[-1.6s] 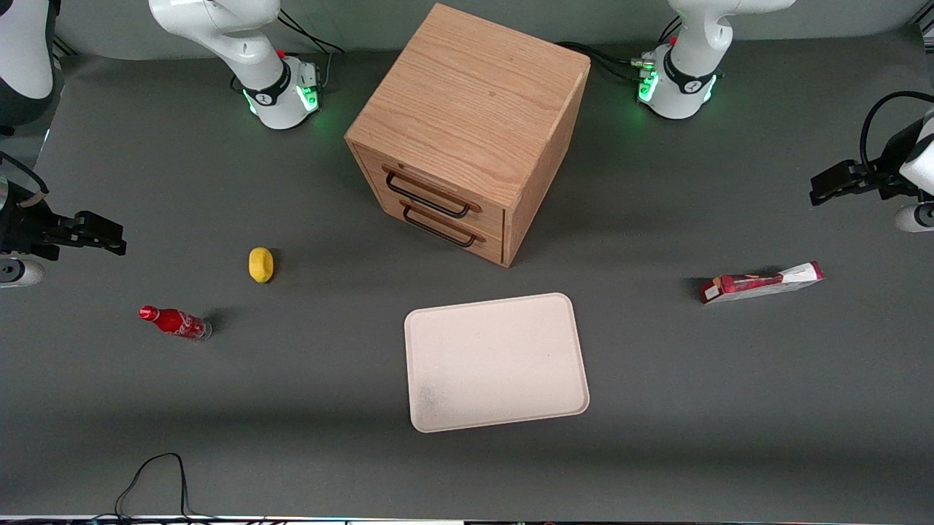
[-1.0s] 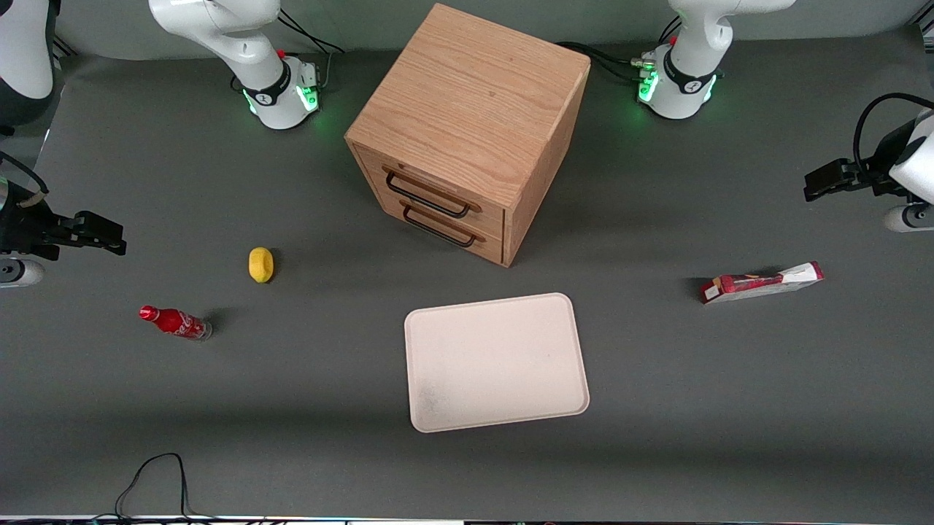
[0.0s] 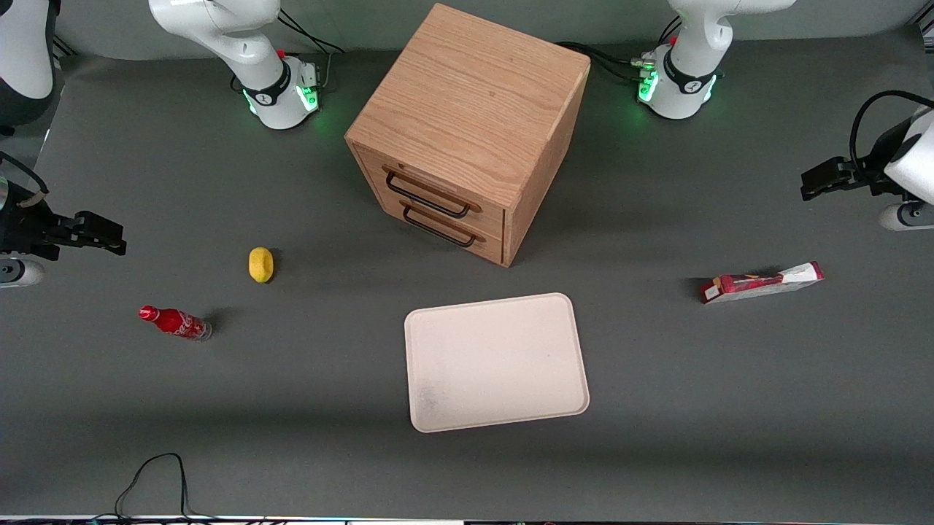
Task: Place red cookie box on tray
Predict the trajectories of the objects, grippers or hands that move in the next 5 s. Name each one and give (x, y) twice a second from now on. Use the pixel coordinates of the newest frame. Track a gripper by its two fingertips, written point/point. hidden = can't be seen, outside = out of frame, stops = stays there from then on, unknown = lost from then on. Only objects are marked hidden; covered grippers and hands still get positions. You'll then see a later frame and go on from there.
gripper: (805, 195)/(869, 190) (804, 193)/(867, 188) (806, 178)/(872, 191) (846, 167)/(907, 201) (893, 172)/outside (843, 218)/(877, 262) (803, 245)/(821, 287) (780, 258)/(792, 298) (766, 267)/(776, 305) (762, 269)/(771, 303) (762, 284)/(764, 290)

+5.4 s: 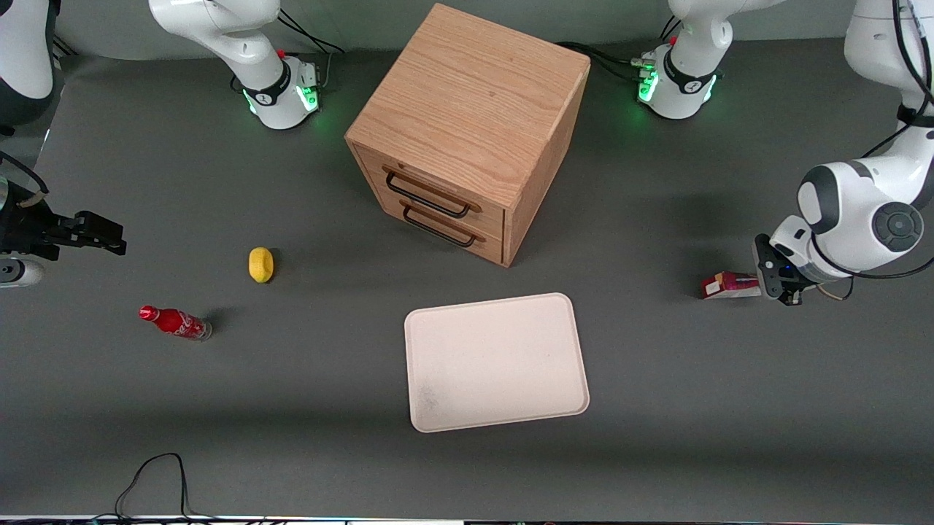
red cookie box: (762, 281) (813, 247) (876, 207) (792, 225) (701, 246) (622, 273) (591, 326) (568, 340) (562, 344) stops
gripper: (764, 282)/(765, 285) (823, 241)/(824, 245) (890, 197)/(893, 202) (822, 200)/(826, 203) (712, 215)/(717, 215) (612, 271)/(616, 270) (585, 321)/(589, 320) (560, 335)/(564, 334) (556, 340)/(560, 340) (559, 346)/(563, 345) (547, 349)/(578, 344)

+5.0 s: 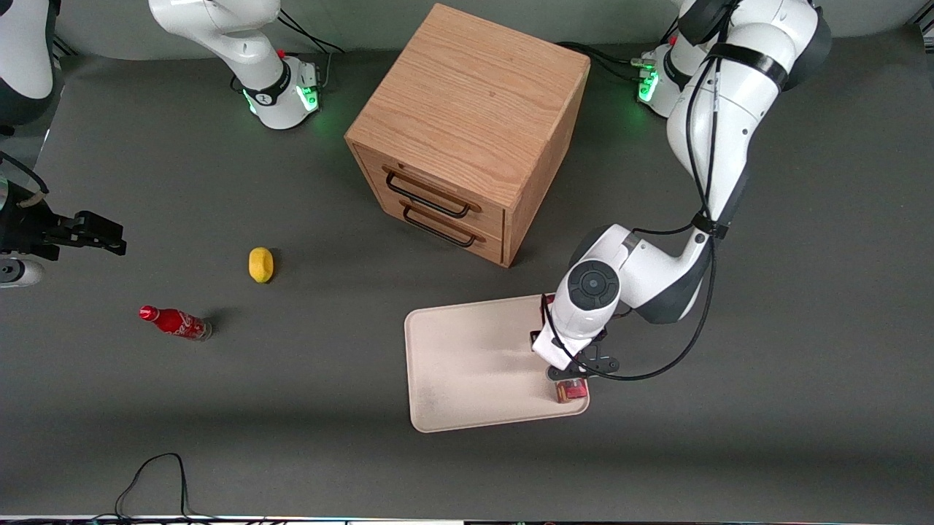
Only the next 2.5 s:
gripper: (546, 349)/(579, 344) (544, 351)/(585, 345) (596, 328)/(644, 324) (701, 271)/(759, 266) (775, 251)/(836, 247) (800, 243)/(862, 234)

